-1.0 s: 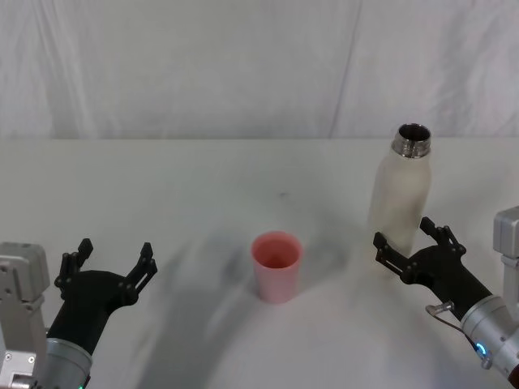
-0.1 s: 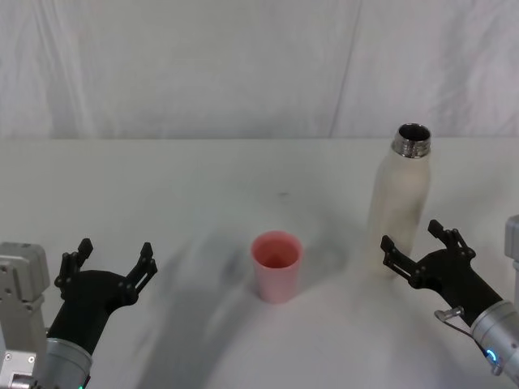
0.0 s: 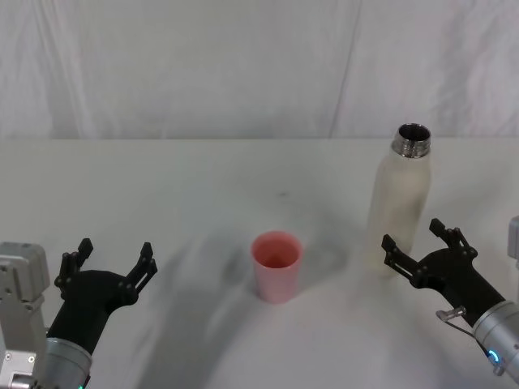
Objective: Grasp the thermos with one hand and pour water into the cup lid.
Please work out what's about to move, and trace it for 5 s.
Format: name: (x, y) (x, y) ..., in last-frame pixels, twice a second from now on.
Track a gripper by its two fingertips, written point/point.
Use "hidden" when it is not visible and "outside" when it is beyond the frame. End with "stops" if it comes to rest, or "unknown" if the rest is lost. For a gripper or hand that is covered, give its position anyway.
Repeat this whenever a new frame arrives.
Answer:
robot's right gripper: (385, 233)/(431, 220) (396, 231)/(444, 218) (406, 225)/(457, 212) (403, 233)/(455, 219) (391, 246)/(441, 232) (389, 252)/(439, 237) (391, 248)/(442, 235) (394, 244)/(446, 230) stops

